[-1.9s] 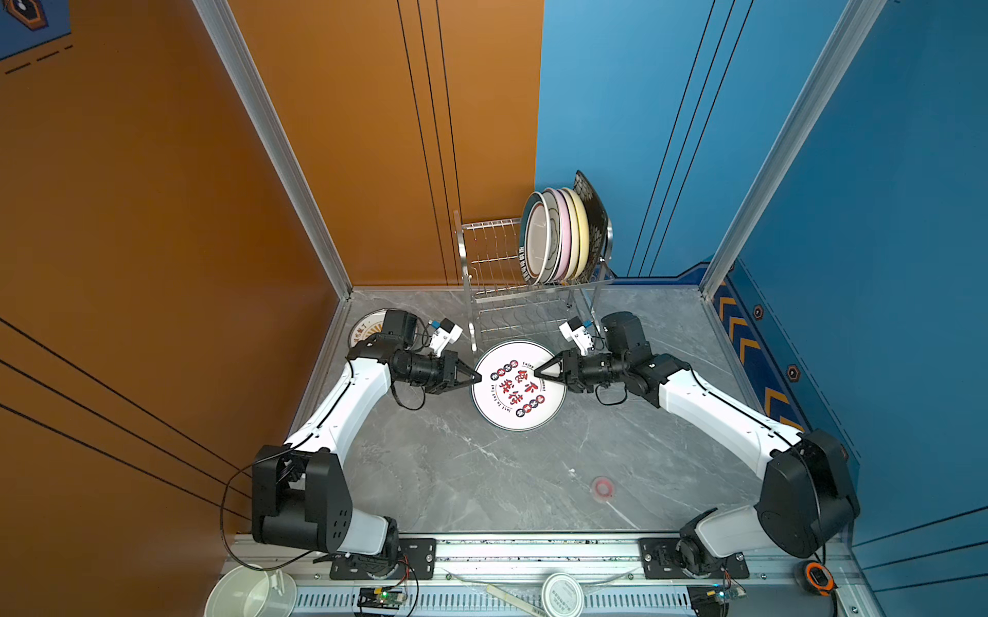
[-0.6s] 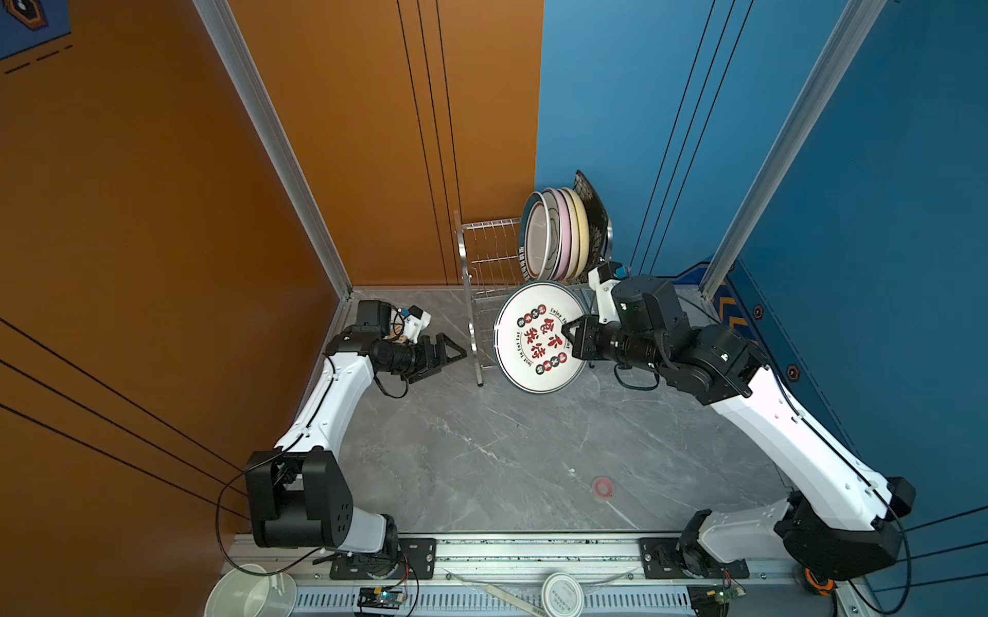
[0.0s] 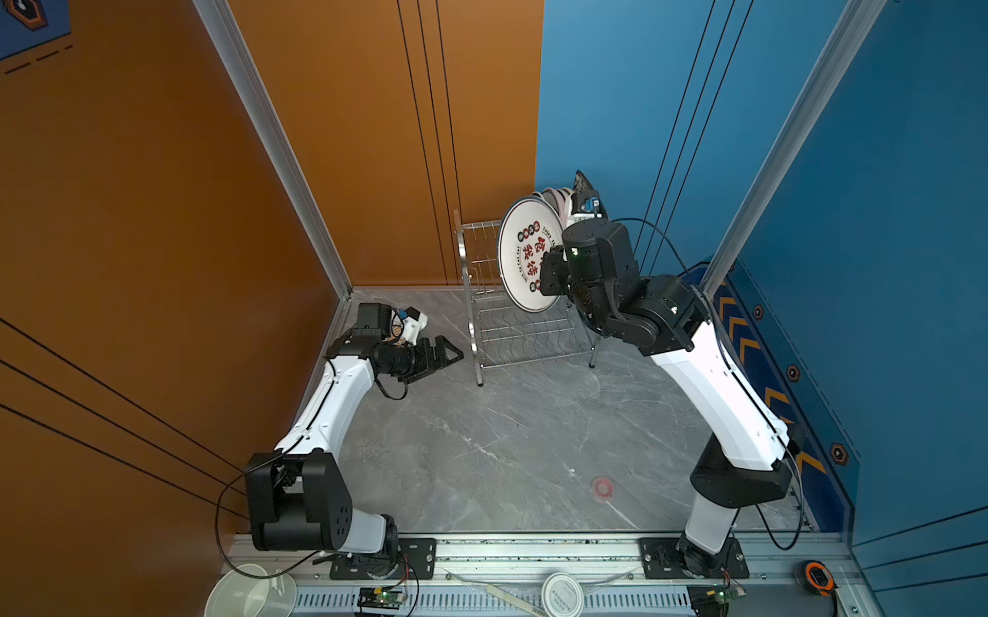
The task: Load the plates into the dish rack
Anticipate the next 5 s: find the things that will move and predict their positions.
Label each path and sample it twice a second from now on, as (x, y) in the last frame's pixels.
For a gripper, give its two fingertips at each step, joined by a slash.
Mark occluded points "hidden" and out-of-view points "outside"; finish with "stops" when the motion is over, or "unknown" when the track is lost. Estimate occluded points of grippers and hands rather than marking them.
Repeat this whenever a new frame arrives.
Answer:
white plate with red characters: (531, 255) (515, 234) (508, 228) (513, 230) (517, 232) (519, 234) stops
robot's left gripper: (436, 368)/(462, 356) (432, 368)/(460, 356) (431, 368)/(459, 356) (431, 371)/(459, 359) (431, 372)/(459, 360) (429, 373)/(457, 361) (428, 373)/(456, 361) (424, 374)/(452, 361) (416, 377)/(446, 363) (378, 390)/(408, 368) (362, 391)/(382, 363)
robot's right gripper: (554, 251)/(558, 251) (533, 229)/(536, 229) (519, 228)/(522, 228) (531, 222)/(535, 222) (528, 231)/(532, 231) (530, 232)/(533, 232) (527, 232)/(536, 233) (511, 237)/(531, 237) (523, 229)/(551, 229) (538, 275)/(570, 274) (569, 337)/(598, 341)

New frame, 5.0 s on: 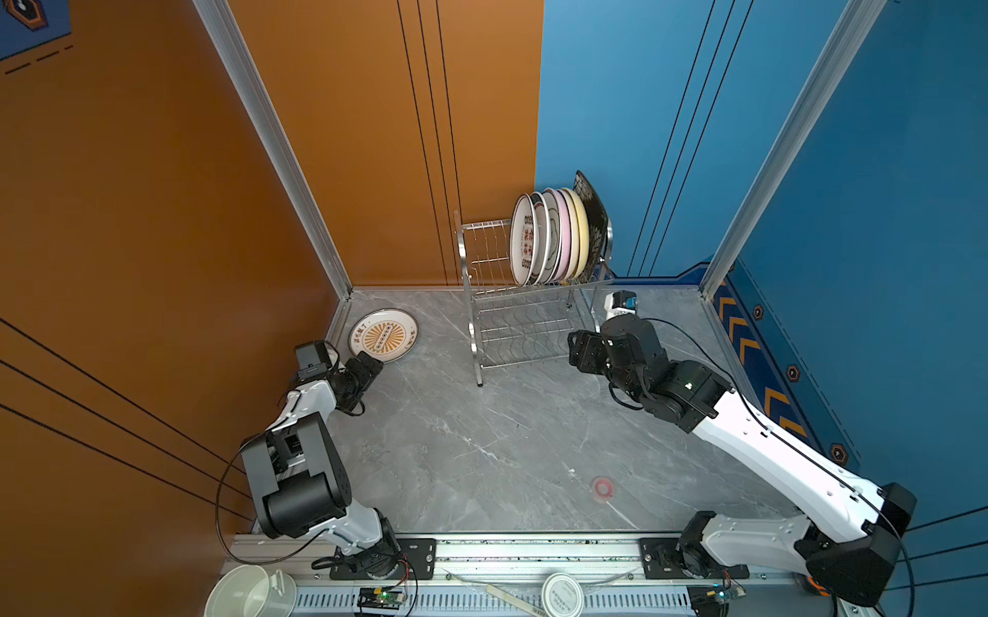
white plate with orange sunburst: (383, 335) (383, 335) (383, 335) (383, 335) (384, 333) (389, 329) (391, 329) (386, 324) (404, 341) (439, 359) (471, 378)
robot's left gripper: (362, 391)/(382, 363) (366, 373)/(377, 352) (368, 368)/(376, 353) (369, 363)/(374, 351) (370, 358)/(373, 349) (371, 349)/(372, 347) (372, 349)/(372, 347) (364, 348)/(365, 346) (374, 366)/(375, 364) (409, 382)/(410, 380) (438, 396)/(439, 394)
robot's right gripper: (569, 337)/(599, 342) (586, 345)/(612, 354) (588, 341)/(613, 351) (588, 341)/(613, 352) (588, 341)/(612, 352) (588, 341)/(612, 352) (586, 342)/(611, 353) (576, 347)/(600, 357) (553, 359)/(577, 367) (535, 360)/(558, 366) (511, 368)/(530, 374)

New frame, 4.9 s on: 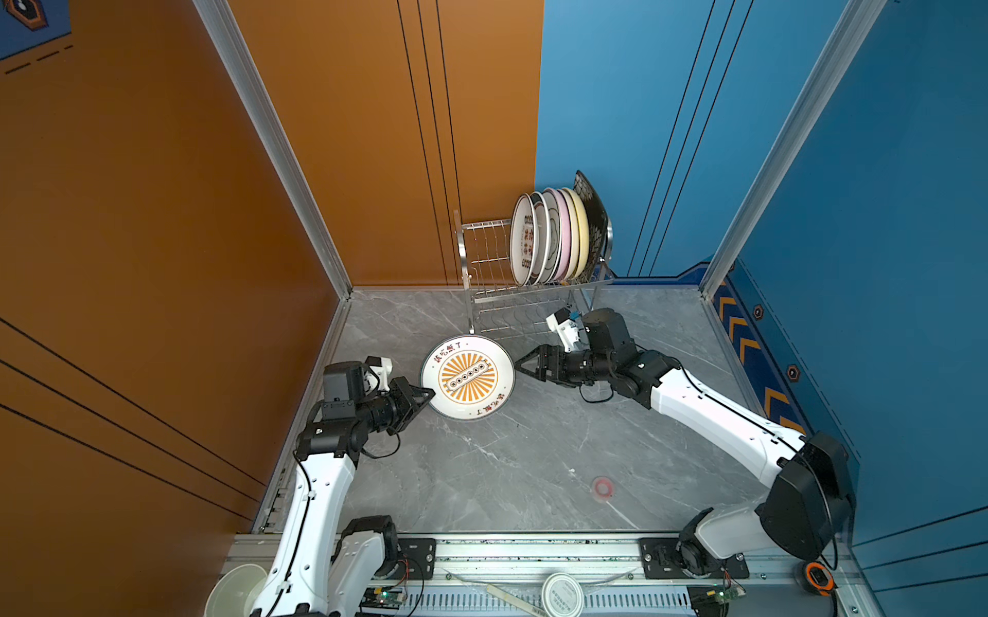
white plate with orange sunburst: (468, 376) (486, 384) (492, 385) (497, 386) (524, 348) (525, 283) (516, 235) (501, 224) (504, 228) (507, 232) (509, 236)
robot's left gripper: (432, 394)/(434, 392) (448, 398)/(450, 396) (452, 398)/(453, 396) (441, 392)/(454, 376) (417, 374)/(441, 351) (418, 369)/(444, 349) (419, 368)/(446, 349) (421, 371)/(447, 352) stops
robot's right gripper: (516, 367)/(536, 372) (505, 375)/(517, 382) (509, 380)/(512, 383) (519, 382)/(520, 383) (555, 348)/(558, 348) (562, 282)/(565, 282) (535, 239)/(539, 239) (514, 234)/(517, 234) (520, 231)/(523, 231) stops

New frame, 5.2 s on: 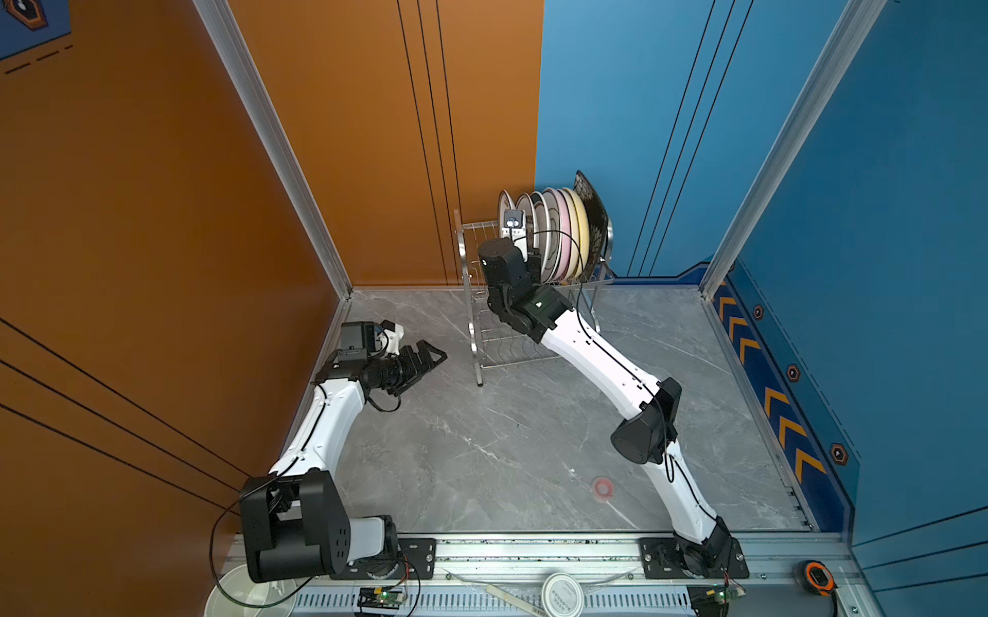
robot's left gripper: (421, 375)/(446, 356) (421, 375)/(445, 356) (421, 375)/(445, 356) (418, 372)/(443, 352) (415, 372)/(441, 353) (406, 374)/(437, 360) (397, 380)/(431, 372) (385, 376)/(421, 371) stops
robot's right gripper: (521, 242)/(524, 242) (518, 241)/(525, 242) (506, 245)/(525, 245) (506, 240)/(536, 239) (522, 257)/(560, 254) (578, 305)/(620, 304) (617, 338)/(661, 342) (641, 359)/(682, 365) (641, 369)/(680, 373) stops

